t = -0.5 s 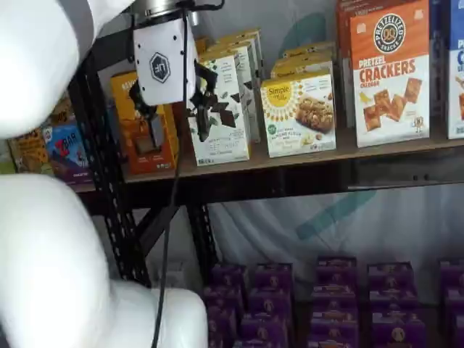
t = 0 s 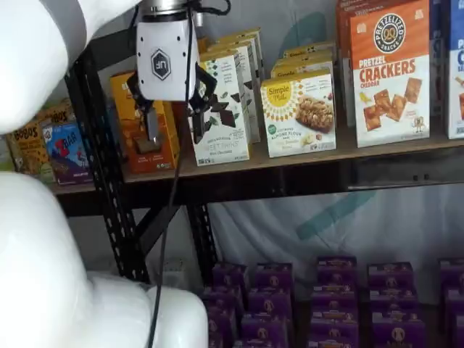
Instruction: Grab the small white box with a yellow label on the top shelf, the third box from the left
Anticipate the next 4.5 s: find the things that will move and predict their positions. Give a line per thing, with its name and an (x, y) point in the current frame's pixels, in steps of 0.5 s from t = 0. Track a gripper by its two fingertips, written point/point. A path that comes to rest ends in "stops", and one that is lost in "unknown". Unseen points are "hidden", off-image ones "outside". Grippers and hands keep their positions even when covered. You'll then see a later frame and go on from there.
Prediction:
gripper: (154, 137)/(196, 140) (173, 136)/(214, 132) (190, 137)/(230, 130) (205, 131)/(245, 123) (221, 121)/(260, 113) (227, 119)/(267, 111) (226, 123)/(266, 115) (229, 122)/(269, 113) (232, 120)/(272, 111) (233, 117)/(273, 108)

